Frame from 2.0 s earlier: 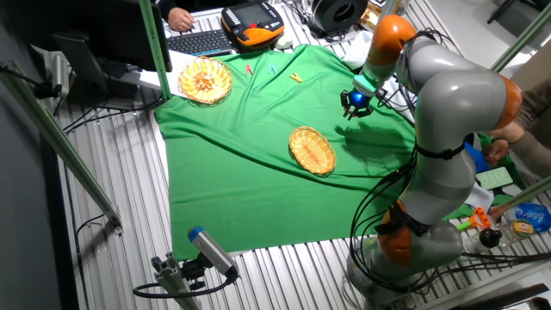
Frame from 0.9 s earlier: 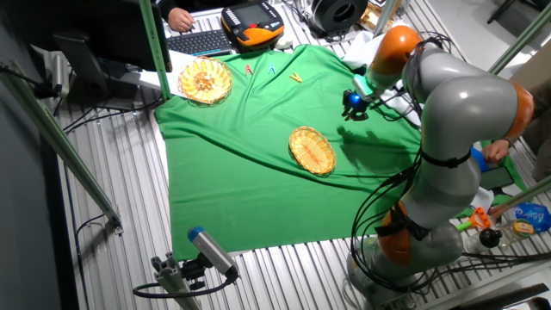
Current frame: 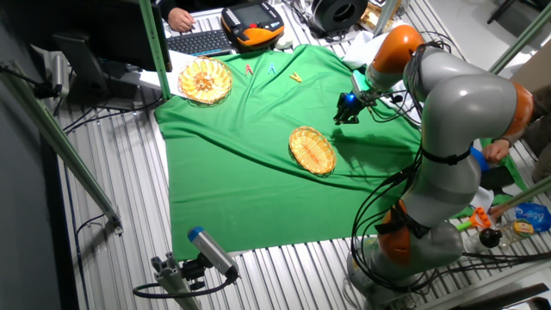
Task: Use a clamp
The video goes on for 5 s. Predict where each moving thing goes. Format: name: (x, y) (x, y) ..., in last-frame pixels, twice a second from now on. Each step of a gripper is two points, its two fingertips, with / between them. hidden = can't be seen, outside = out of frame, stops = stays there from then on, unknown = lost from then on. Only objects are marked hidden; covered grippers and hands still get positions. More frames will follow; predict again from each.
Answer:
small gray clamp: (341, 119) (340, 119) (340, 119) (340, 118) (339, 116) (339, 116) (339, 116) (339, 116) (330, 117) (321, 118) (316, 119)
gripper: (334, 119)/(335, 123) (333, 118)/(334, 122) (334, 118)/(333, 121) (333, 116)/(333, 120) (334, 114)/(333, 118) (334, 114)/(333, 118) (334, 114)/(333, 118) (333, 114)/(333, 118) (325, 114)/(324, 117) (316, 116)/(315, 119) (312, 117)/(310, 120)

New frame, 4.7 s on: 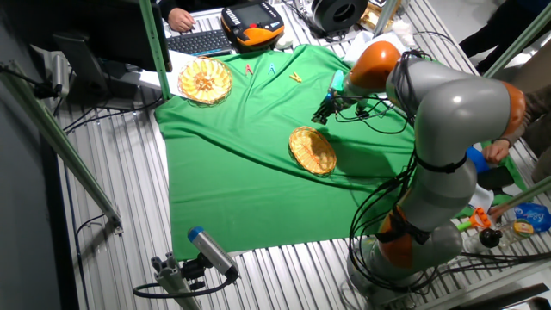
small gray clamp: (318, 119) (316, 120) (313, 121) (312, 122) (312, 123) (312, 124) (311, 124) (311, 124) (309, 124) (305, 125) (304, 125)
gripper: (313, 116)/(312, 119) (311, 117)/(310, 120) (309, 118)/(308, 121) (308, 119)/(307, 122) (307, 121)/(306, 124) (307, 122)/(307, 125) (307, 122)/(307, 125) (306, 122)/(308, 125) (301, 123)/(302, 126) stops

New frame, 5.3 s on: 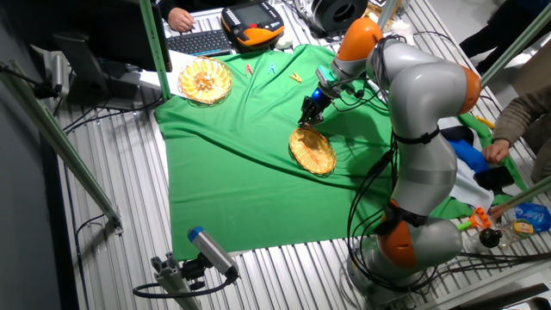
small gray clamp: (304, 126) (300, 125) (297, 125) (294, 125) stops
gripper: (299, 123)/(300, 126) (299, 123)/(300, 126) (293, 122)/(295, 125) (287, 122)/(288, 125) (285, 123)/(286, 126) (285, 125)/(287, 128) (287, 127)/(288, 130) (287, 127)/(288, 130) (286, 125)/(289, 129) (285, 118)/(291, 128) (287, 112)/(294, 122)

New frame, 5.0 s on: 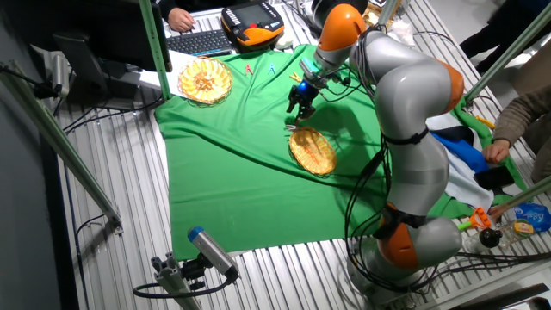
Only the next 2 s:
gripper: (287, 112)/(294, 122) (293, 110)/(297, 116) (300, 109)/(300, 109) (303, 109)/(303, 109) (305, 110)/(305, 110)

